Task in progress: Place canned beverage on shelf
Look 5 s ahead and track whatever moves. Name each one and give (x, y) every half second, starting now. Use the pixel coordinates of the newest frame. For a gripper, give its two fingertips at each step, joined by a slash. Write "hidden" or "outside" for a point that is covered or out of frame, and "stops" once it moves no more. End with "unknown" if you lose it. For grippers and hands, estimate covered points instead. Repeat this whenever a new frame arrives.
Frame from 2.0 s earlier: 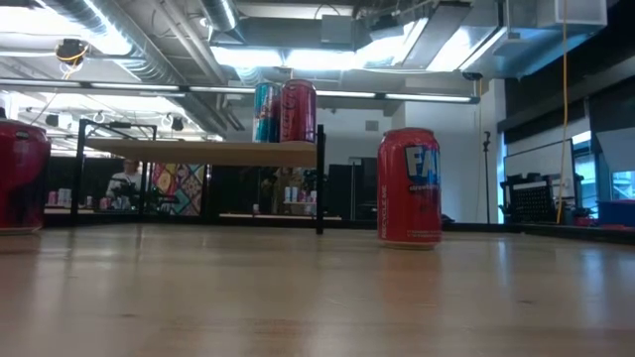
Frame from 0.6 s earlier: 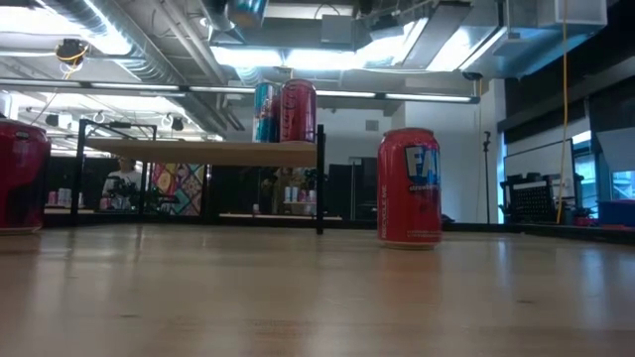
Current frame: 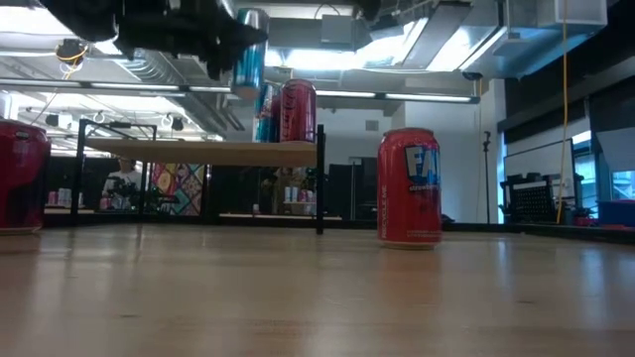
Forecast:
blue Red Bull can: (250, 54) (260, 93) (262, 106) stops
robot's left gripper: (265, 54)/(266, 40) (273, 91)/(276, 81) (274, 105)/(278, 97) (274, 108)/(280, 96) (270, 83)/(275, 69) (255, 27)/(258, 9) outside outside (345, 2)/outside (354, 59)/(380, 13) (382, 97)/(417, 58)
robot's right gripper: outside outside outside outside outside outside outside/(355, 5) outside outside/(509, 10) outside/(501, 19) outside/(493, 27)

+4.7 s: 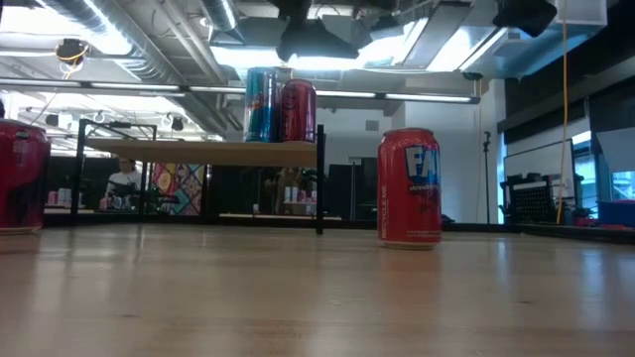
red Fanta can: (410, 188) (410, 188) (410, 188) (409, 183) (388, 109) (261, 30) (212, 57) (220, 101) (230, 112) stops
robot's left gripper: (360, 57)/(390, 11) (393, 122)/(432, 91) (396, 151)/(437, 130) (398, 174)/(436, 155) (384, 91)/(409, 63) (264, 20)/outside (219, 50)/(224, 34) (228, 97)/(231, 83) (239, 106)/(240, 92) (238, 112)/(238, 98) (237, 116)/(239, 103)
robot's right gripper: outside/(498, 22) outside/(493, 27) outside/(496, 30) outside/(496, 31) outside/(495, 32) outside/(466, 31) (435, 32)/(444, 54) (424, 49)/(434, 69) stops

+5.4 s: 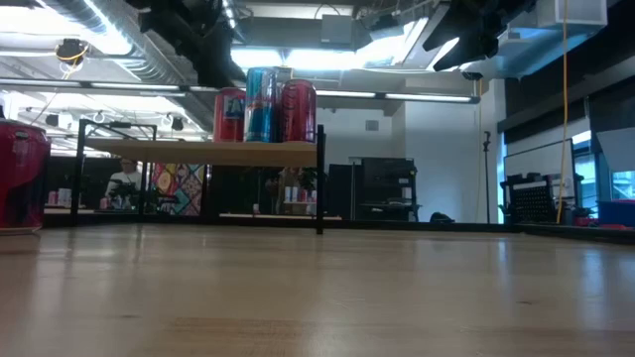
red Fanta can: hidden hidden hidden hidden hidden hidden hidden hidden hidden (489, 108) (332, 134)
robot's left gripper: (241, 93)/(246, 81) (261, 14)/outside outside outside outside outside outside outside outside outside outside
robot's right gripper: (424, 50)/(434, 69) (449, 1)/(437, 46) outside outside outside outside outside outside outside (469, 73)/(440, 90) (339, 98)/(329, 109)

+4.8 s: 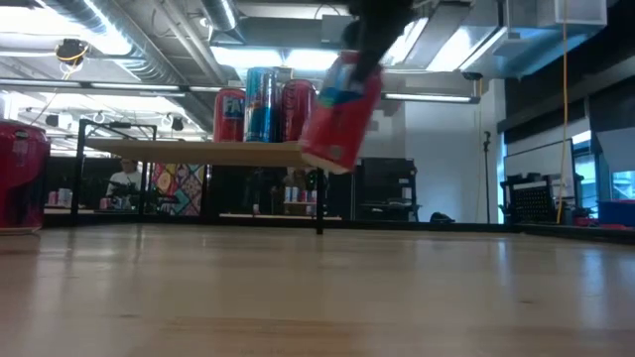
red Fanta can: (341, 113) (319, 165) (306, 172) (302, 177) (301, 180) (301, 180) (301, 180) (301, 180) (299, 175) (267, 30) (214, 51)
robot's left gripper: outside outside outside outside outside (249, 11)/outside (302, 110)/(308, 76) (306, 151)/(314, 126) (304, 146)/(314, 124) (266, 14)/outside (202, 32)/(219, 18)
robot's right gripper: (361, 81)/(352, 94) (337, 125)/(324, 138) (326, 131)/(311, 147) (329, 104)/(316, 123) (396, 69)/(376, 86) (496, 41)/(478, 64) outside/(585, 56) outside/(617, 40) outside/(601, 44) (596, 29)/(559, 44) (509, 59)/(500, 66)

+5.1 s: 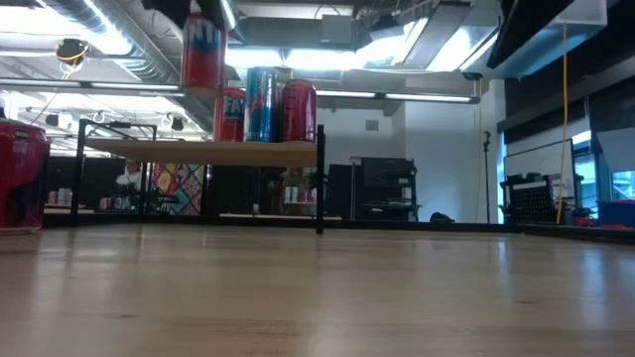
red Fanta can: (203, 56) (220, 97) (228, 107) stops
red and black Coca-Cola can: (10, 178) (10, 178) (10, 178) (10, 178) (10, 178) (10, 178) (10, 178) (10, 178) (26, 165) (47, 149) (64, 137)
robot's left gripper: (201, 41)/(219, 30) (218, 81)/(234, 72) (225, 97)/(242, 88) (222, 97)/(242, 86) (214, 58)/(234, 42) (150, 43)/(170, 23) (84, 87)/(98, 69) (32, 125)/(26, 113) (13, 147)/(2, 142) (15, 147)/outside (94, 106)/(59, 89)
robot's right gripper: (498, 62)/(491, 68) (480, 63)/(477, 69) (479, 63)/(476, 69) (480, 64)/(476, 69) (476, 60)/(473, 67) (477, 57)/(471, 65) (469, 49)/(462, 59) (470, 46)/(462, 58) (461, 40)/(454, 54) (461, 40)/(454, 54) (468, 40)/(460, 56)

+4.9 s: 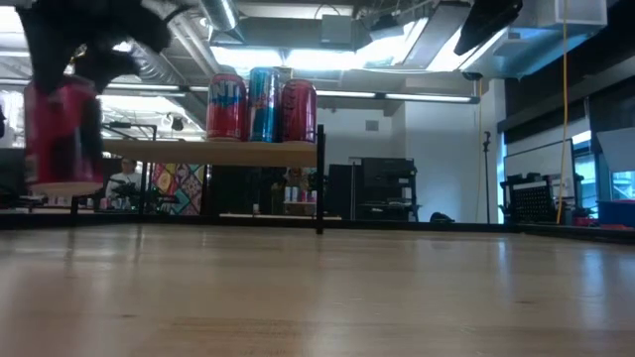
red and black Coca-Cola can: (63, 136) (65, 144) (67, 152) (68, 159) (84, 161) (84, 161) (82, 160) (73, 160) (67, 161) stops
robot's left gripper: (80, 111)/(50, 95) (118, 106)/(47, 84) (110, 109)/(8, 89) (136, 111)/(10, 88) (158, 40)/outside outside outside outside/(20, 145) outside/(6, 158) outside outside/(15, 134)
robot's right gripper: (463, 39)/(457, 54) (476, 38)/(465, 56) (479, 37)/(466, 56) (476, 46)/(462, 63) (475, 48)/(459, 65) (363, 33)/(366, 52) (243, 106)/(265, 122) (152, 131)/(190, 146) (124, 123)/(166, 146) (175, 152)/(207, 156) (138, 121)/(172, 137)

